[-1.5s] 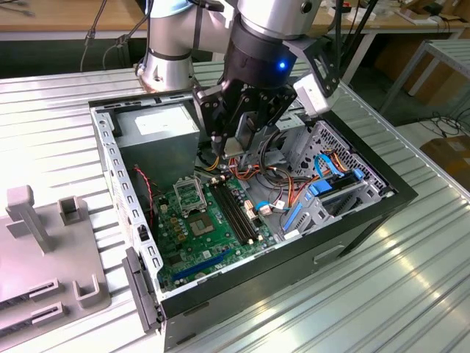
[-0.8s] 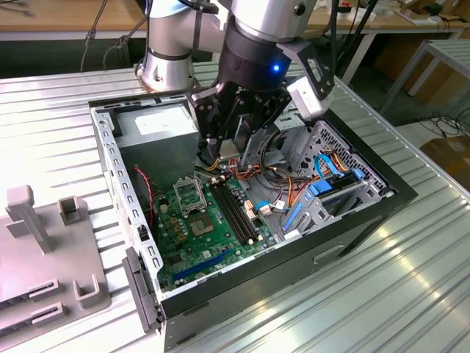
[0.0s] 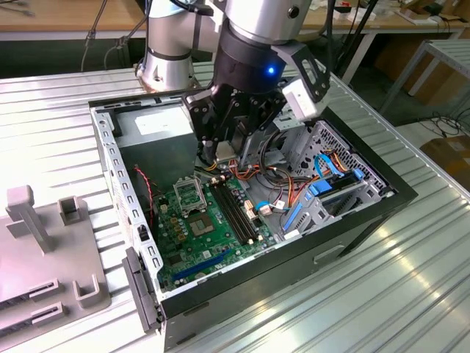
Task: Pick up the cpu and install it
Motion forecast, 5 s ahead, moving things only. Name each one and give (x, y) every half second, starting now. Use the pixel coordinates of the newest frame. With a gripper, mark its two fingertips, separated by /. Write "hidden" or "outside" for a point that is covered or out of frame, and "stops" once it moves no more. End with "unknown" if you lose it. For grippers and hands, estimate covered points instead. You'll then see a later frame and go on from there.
silver square CPU: (224, 152) (223, 153) (222, 154) (221, 155) (220, 158) (220, 161) (219, 162) (218, 165) (218, 167) stops
gripper: (234, 151)/(210, 155) (232, 152)/(210, 157) (231, 154)/(208, 158) (230, 156)/(207, 160) (230, 158)/(207, 163) (229, 161)/(206, 166) (228, 163)/(206, 168) (227, 165)/(205, 170) (227, 167)/(205, 172) stops

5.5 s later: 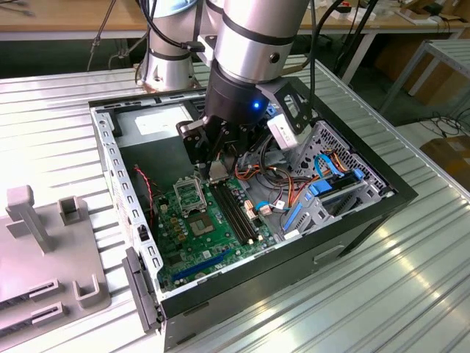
silver square CPU: (217, 170) (217, 170) (217, 171) (217, 173) (216, 176) (211, 188) (208, 195) (206, 199) (206, 201) (205, 204) (205, 207)
gripper: (226, 169)/(205, 174) (226, 169)/(205, 174) (226, 169)/(205, 174) (226, 172)/(204, 177) (225, 177)/(204, 182) (217, 191)/(197, 197) (216, 195)/(196, 201) (214, 199)/(194, 205) (212, 203)/(193, 209) (212, 205)/(193, 211) (212, 207)/(193, 213)

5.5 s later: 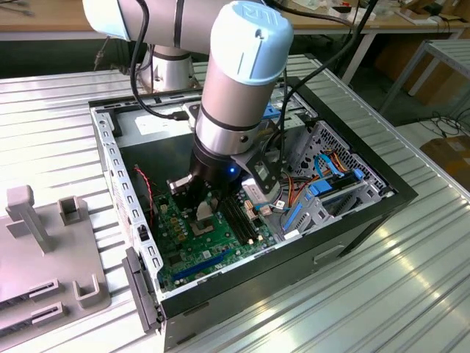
silver square CPU: (204, 210) (204, 212) (203, 213) (203, 214) (203, 215) (203, 215) (203, 216) (203, 217) stops
gripper: (212, 210)/(192, 216) (211, 213)/(192, 219) (211, 214)/(192, 220) (211, 214)/(192, 220) (211, 214)/(192, 220) (211, 214)/(192, 221) (211, 215)/(192, 221) (211, 216)/(192, 222) stops

